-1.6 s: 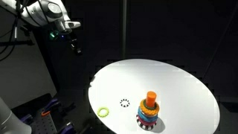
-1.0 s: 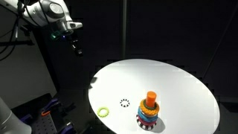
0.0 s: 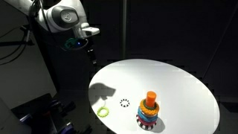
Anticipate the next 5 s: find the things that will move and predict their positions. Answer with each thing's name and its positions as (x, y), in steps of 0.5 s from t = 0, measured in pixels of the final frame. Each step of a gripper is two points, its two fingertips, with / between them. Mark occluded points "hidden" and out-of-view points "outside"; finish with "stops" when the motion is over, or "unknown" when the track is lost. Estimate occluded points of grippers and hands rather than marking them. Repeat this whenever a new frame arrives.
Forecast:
gripper: (96, 67)/(93, 63) (102, 75)/(99, 68) (102, 79)/(99, 70) (102, 79)/(99, 70) (108, 75)/(105, 66) (119, 75)/(116, 65) (128, 82)/(125, 72) (135, 88)/(131, 77) (140, 94)/(136, 82) (143, 101)/(138, 88) (147, 105)/(142, 91)

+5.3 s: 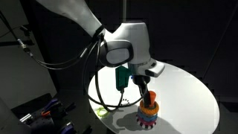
orange ring: (149, 108) (149, 108) (149, 108) (149, 108) (150, 108) (151, 106) (153, 99) (156, 91) (157, 81) (149, 77) (141, 77)
dark green ring: (150, 104) (150, 104) (150, 104) (150, 104) (150, 104) (151, 103) (153, 96) (156, 87) (157, 77) (150, 73) (141, 74)
ring stacking toy with orange post: (148, 112) (148, 112) (148, 112) (148, 112) (148, 112) (149, 112) (150, 111) (152, 112) stops
gripper: (147, 107)/(142, 93) (146, 109)/(142, 95) (146, 112)/(142, 97) (145, 114)/(141, 99) (145, 114)/(141, 101) (145, 110)/(143, 102) (147, 104)/(145, 97) (150, 93)/(148, 87) (151, 84)/(148, 78) (144, 79)/(141, 74) (136, 78)/(133, 74)

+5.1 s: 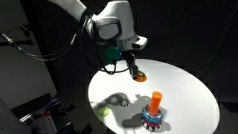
orange ring: (140, 77) (138, 83) (138, 88) (140, 93) (135, 98) (133, 99) stops
dark green ring: (140, 74) (138, 80) (138, 86) (141, 90) (147, 99) (149, 102) stops
gripper: (135, 79)/(132, 75) (132, 85)/(130, 81) (133, 90)/(131, 86) (136, 93)/(134, 89) (137, 96)/(133, 87) (136, 97)/(132, 87) (142, 101)/(137, 91) (145, 103)/(142, 92) (149, 106)/(145, 94) (149, 109)/(146, 97) (149, 110)/(146, 97)

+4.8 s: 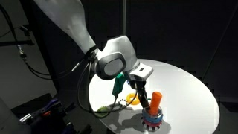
ring stacking toy with orange post: (153, 113) (153, 113) (153, 113) (154, 113) (156, 113) (157, 113) stops
gripper: (149, 110)/(146, 97) (149, 112)/(147, 99) (149, 115)/(147, 101) (148, 116)/(147, 102) (149, 116)/(147, 102) (149, 114)/(148, 107) (149, 111)/(149, 110) (143, 106)/(142, 104) (137, 104)/(136, 96) (133, 107)/(132, 96) (133, 108)/(131, 97)

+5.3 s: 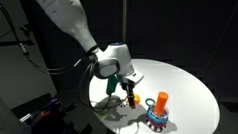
orange ring: (133, 99) (133, 99) (133, 99) (133, 100) (133, 103) (132, 103) (132, 103) (133, 103) (133, 104) (133, 104) (135, 103)
gripper: (134, 108)/(132, 97) (135, 108)/(133, 97) (135, 109)/(133, 98) (135, 109)/(134, 101) (137, 106)/(137, 104) (138, 106)/(138, 105) (139, 109)/(137, 101) (136, 111)/(134, 99) (135, 111)/(134, 103) (135, 108)/(134, 106) (135, 107)/(135, 106)

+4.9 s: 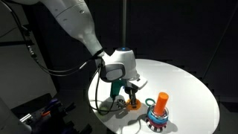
orange ring: (133, 104) (138, 99) (142, 90) (146, 81) (151, 80) (156, 85) (159, 90) (162, 95) (165, 96) (167, 95) (169, 92)
gripper: (135, 108)/(134, 106) (138, 103)/(138, 102) (142, 93)/(142, 92) (147, 85)/(147, 83) (152, 83)/(151, 82) (157, 88)/(157, 87) (160, 95)/(160, 93) (163, 99)/(163, 98) (167, 101)/(166, 100) (167, 100)/(167, 98) (170, 96)/(169, 95)

